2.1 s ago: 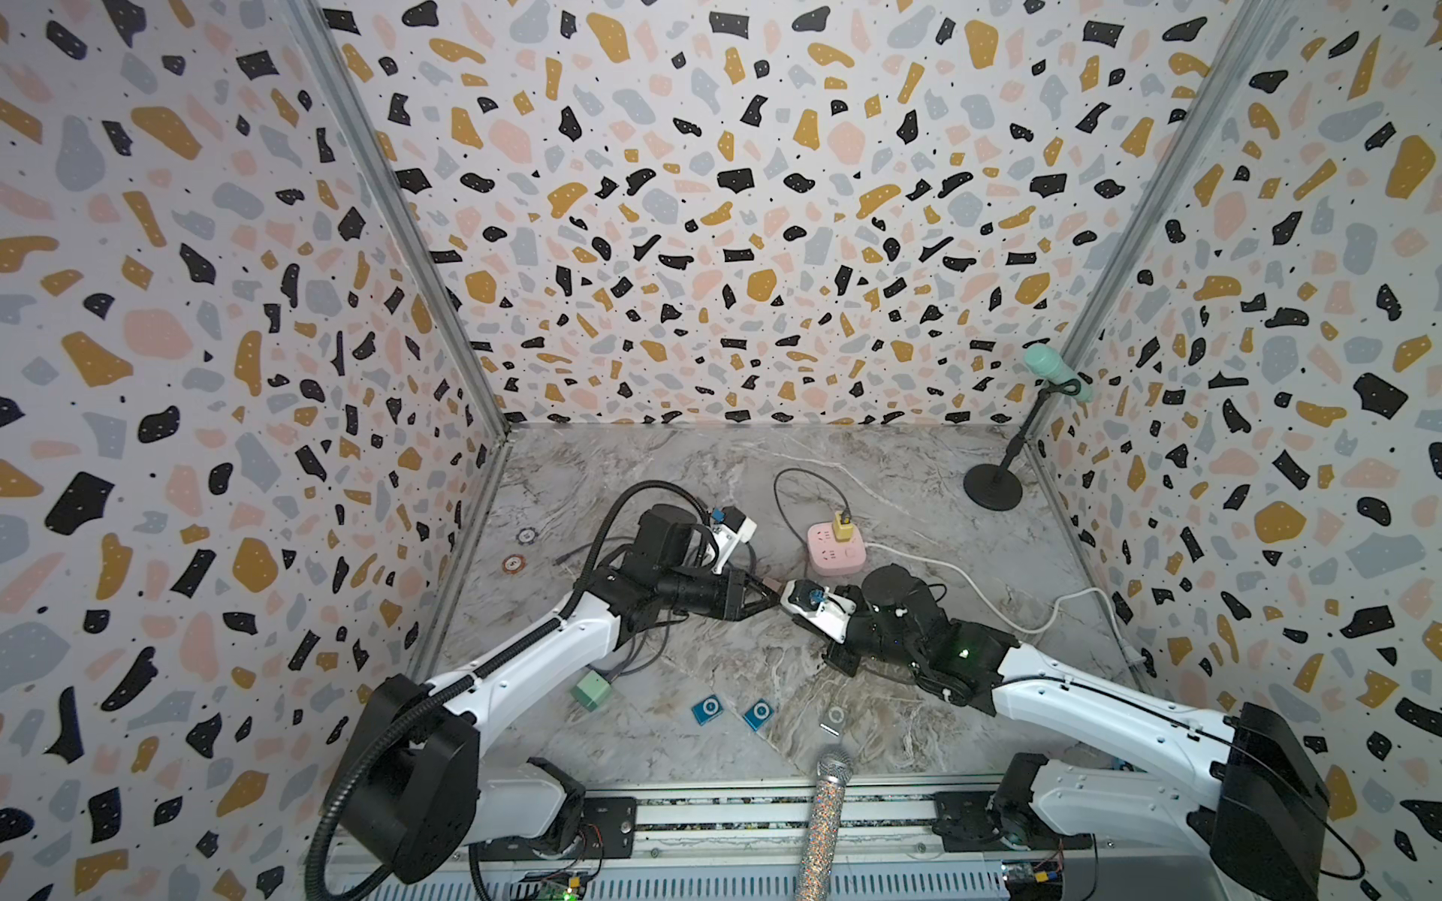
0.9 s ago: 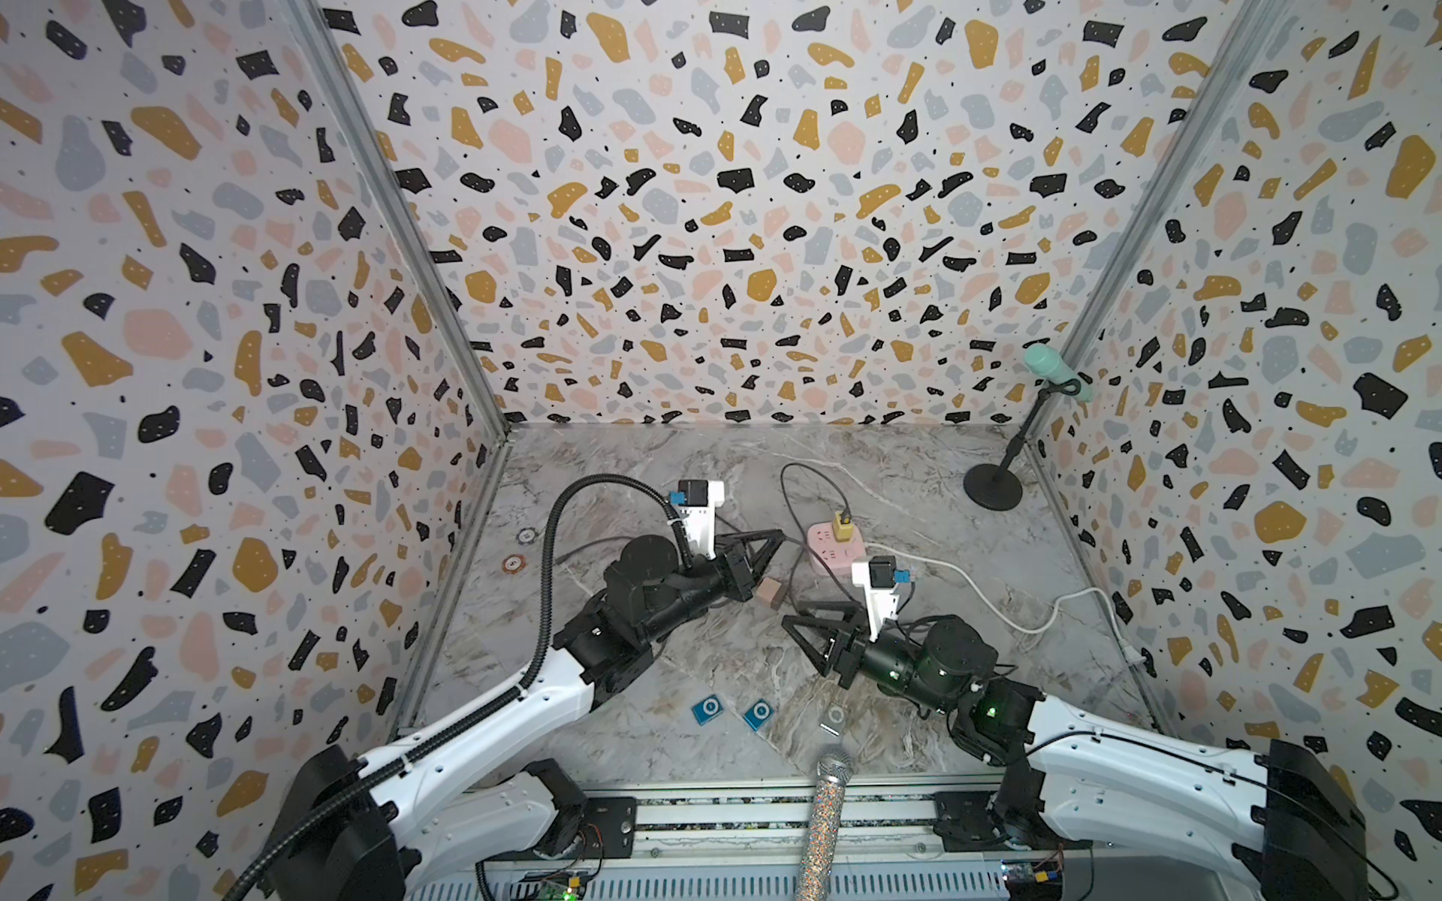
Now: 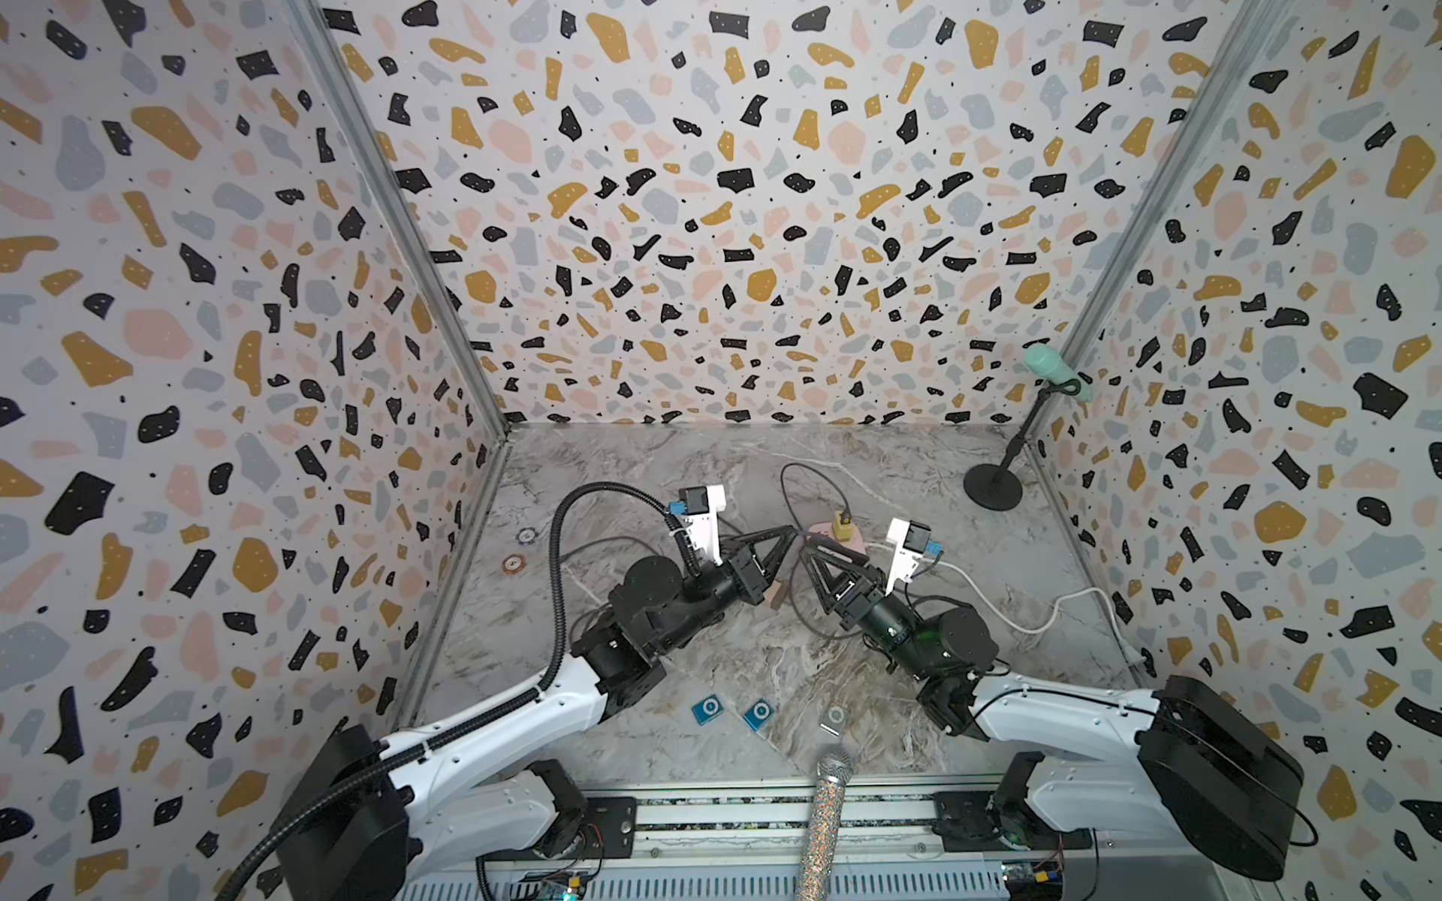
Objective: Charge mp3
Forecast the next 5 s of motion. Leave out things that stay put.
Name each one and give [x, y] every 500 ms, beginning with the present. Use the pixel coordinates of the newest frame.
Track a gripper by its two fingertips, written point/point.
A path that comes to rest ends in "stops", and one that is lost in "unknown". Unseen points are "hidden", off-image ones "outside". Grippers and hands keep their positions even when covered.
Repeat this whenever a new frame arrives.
left gripper: [798, 529]/[793, 538] [804, 532]/[800, 541] [811, 532]/[807, 541] [796, 550]/[791, 562] [781, 569]/[774, 584] [769, 597]/[760, 612] [771, 663]/[754, 663] [773, 730]/[748, 714] stops
right gripper: [811, 541]/[804, 554] [825, 532]/[818, 541] [834, 527]/[827, 536] [840, 529]/[834, 538] [846, 532]/[841, 539] [853, 538]/[848, 545] [859, 560]/[855, 566] [865, 581]/[861, 588] stops

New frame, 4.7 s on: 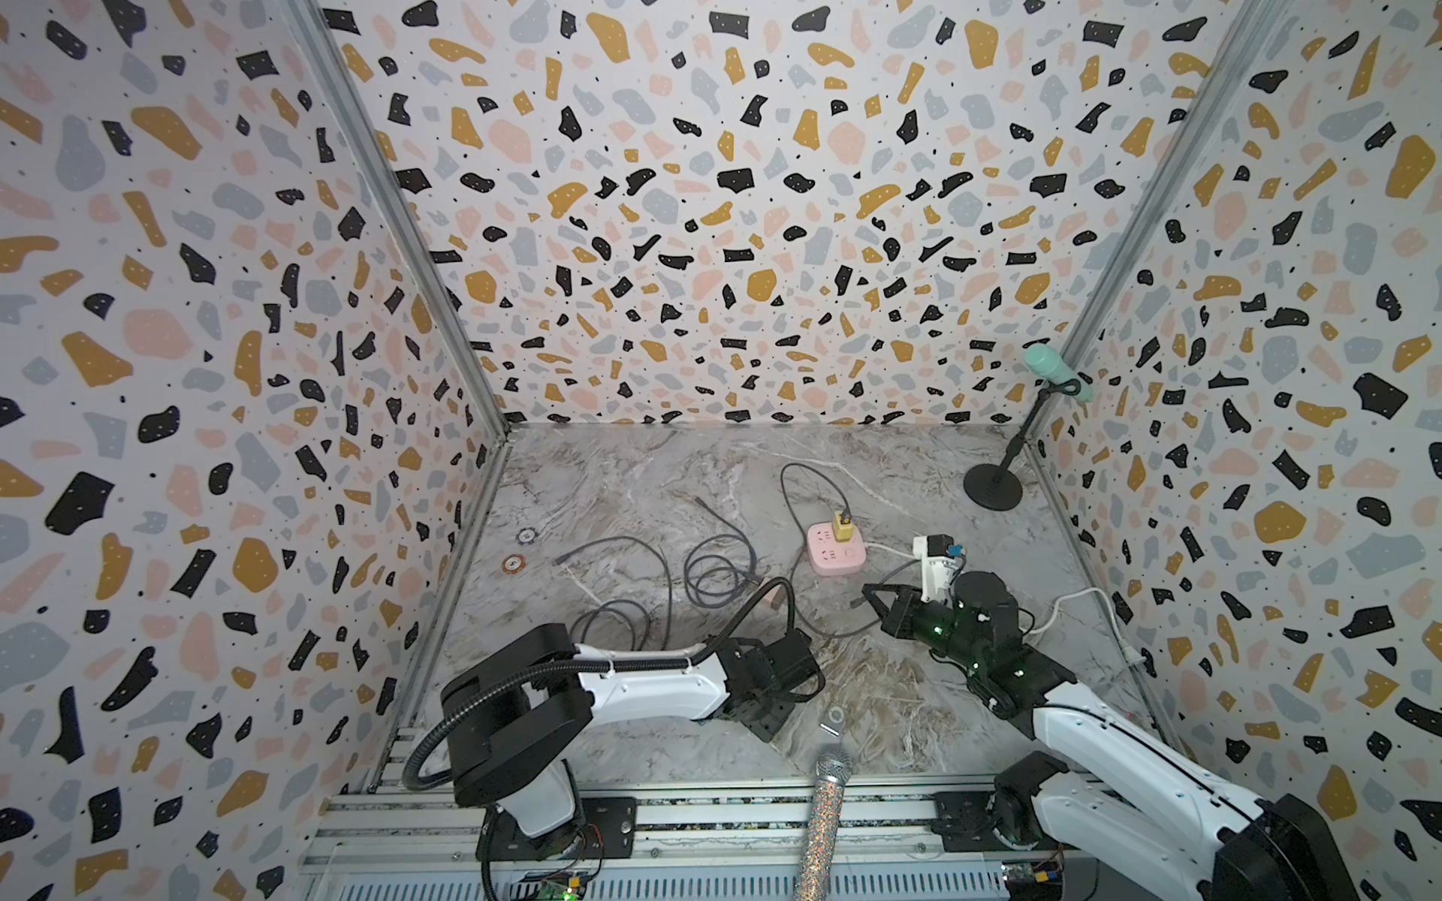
left gripper: [773, 730]/[750, 714] [776, 715]/[757, 705] [798, 624]/[791, 637] [802, 584]/[795, 603] stops
right gripper: [868, 586]/[863, 592] [865, 591]/[863, 597] [849, 595]/[845, 601] [835, 583]/[831, 591] [831, 574]/[826, 583] stops

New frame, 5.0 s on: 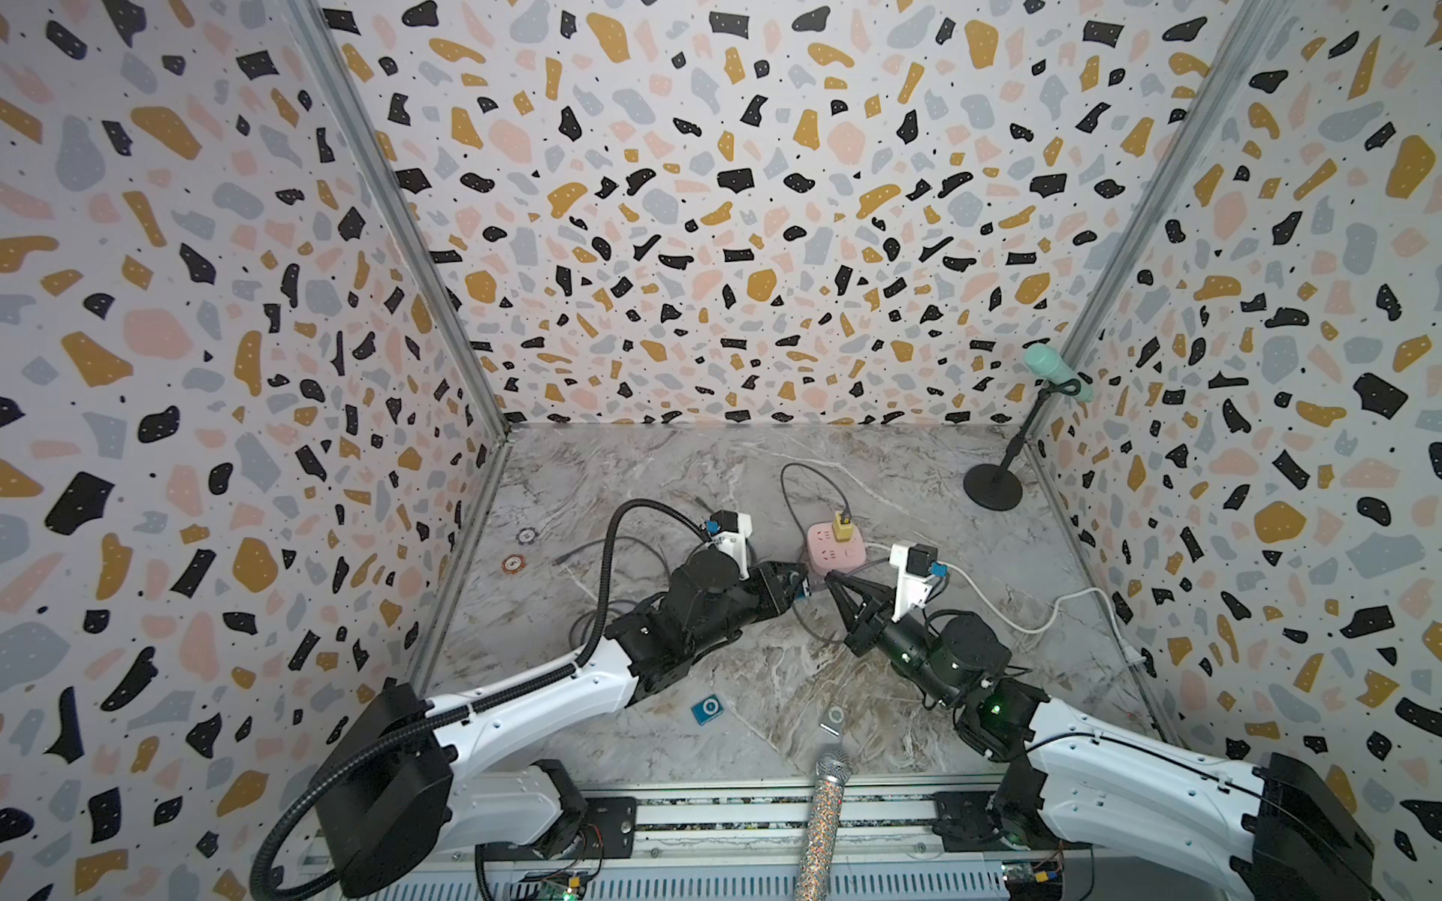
long grey charging cable: [854, 577] [854, 577] [852, 577] [850, 575] [849, 571] [848, 567] [849, 565] [856, 574] [875, 610] stops
left gripper: [807, 574]/[800, 595] [807, 576]/[800, 597] [805, 580]/[798, 601] [801, 581]/[794, 601] [797, 569]/[791, 589] [792, 554]/[788, 574] [804, 545]/[800, 565] [835, 561]/[829, 578] [886, 641]/[872, 653] [890, 660]/[871, 668] [890, 644]/[868, 651]
right gripper: [829, 572]/[825, 581] [829, 574]/[825, 581] [824, 580]/[819, 587] [817, 583]/[812, 590] [821, 592]/[809, 602] [829, 602]/[807, 616] [866, 574]/[858, 605] [919, 530]/[932, 580] [944, 523]/[957, 565] stops

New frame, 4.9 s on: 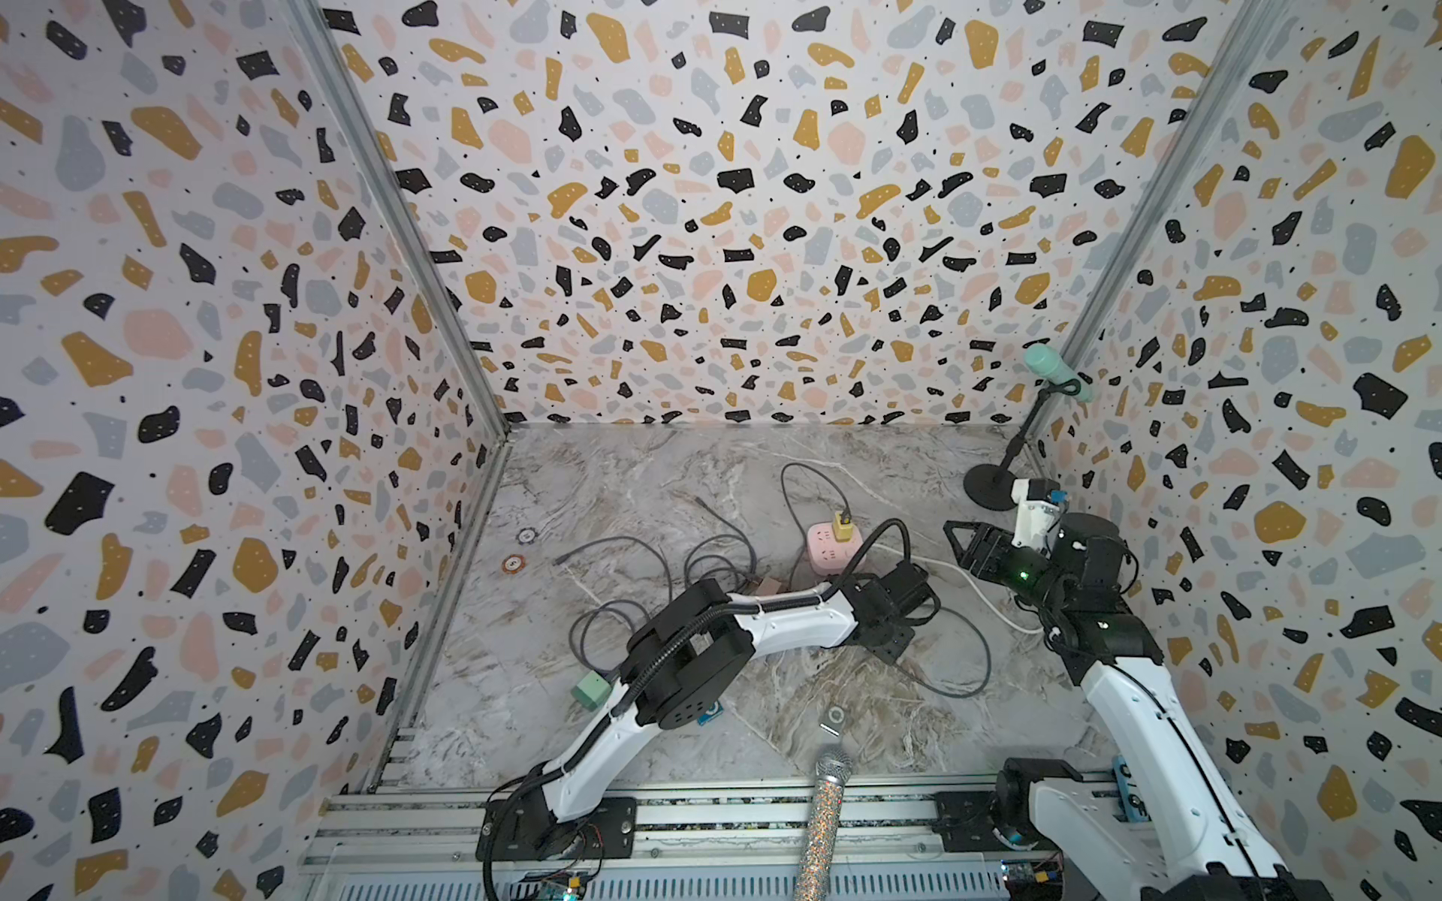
left gripper: [899, 649]/[876, 655] [856, 625]/[834, 636] [812, 602]/[791, 616] [786, 589]/[764, 605] [783, 592]/[757, 609] [782, 595]/[753, 613] [777, 598]/[749, 614] [752, 626]/[726, 635] [746, 633]/[721, 642] [743, 636]/[722, 643] [744, 623]/[729, 630]
right gripper: [944, 523]/[958, 565] [922, 529]/[938, 570] [901, 535]/[918, 574] [885, 536]/[902, 574] [878, 530]/[891, 568] [870, 525]/[882, 563] [865, 525]/[879, 563] [854, 530]/[871, 569] [843, 541]/[861, 575] [820, 557]/[842, 587] [785, 577]/[806, 599]

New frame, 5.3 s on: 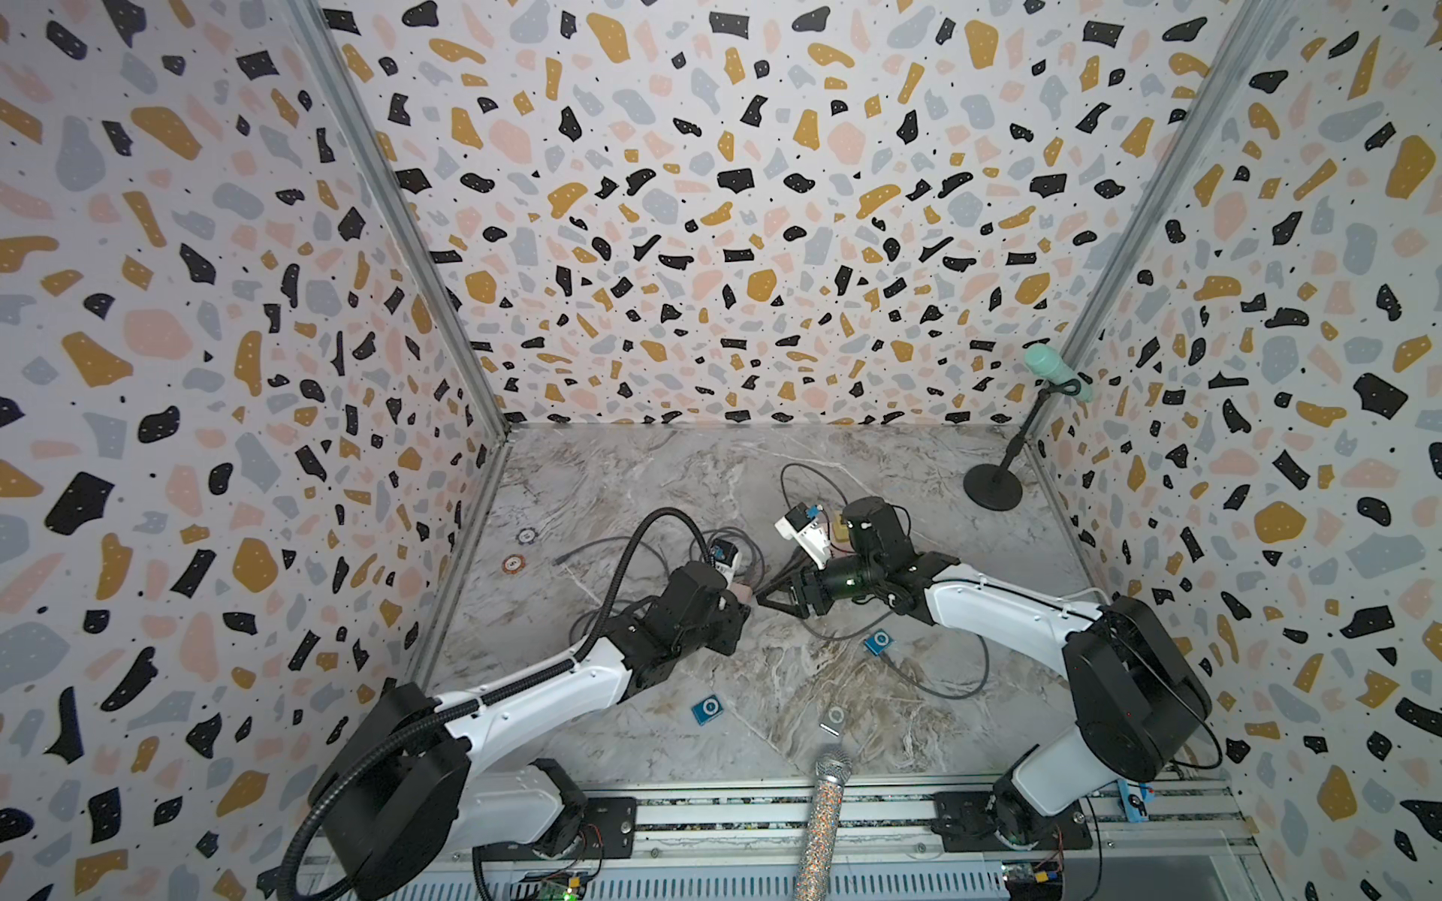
pink charger plug: [741, 595] [746, 601] [744, 597] [741, 593] [741, 589] [748, 582] [782, 554] hidden hidden hidden hidden
left gripper: [748, 601]/[737, 608] [755, 606]/[741, 610] [754, 604]/[740, 609] [752, 601]/[738, 605] [750, 599]/[736, 603] [744, 591]/[728, 595] [714, 547]/[696, 561] [721, 531]/[703, 543] [726, 523]/[708, 534] stops
right gripper: [757, 590]/[771, 606] [748, 592]/[762, 606] [744, 591]/[757, 604] [741, 588]/[750, 601] [741, 587]/[745, 601] [747, 579]/[750, 593] [777, 547]/[784, 563] [800, 538]/[810, 552] [809, 535]/[821, 548] stops

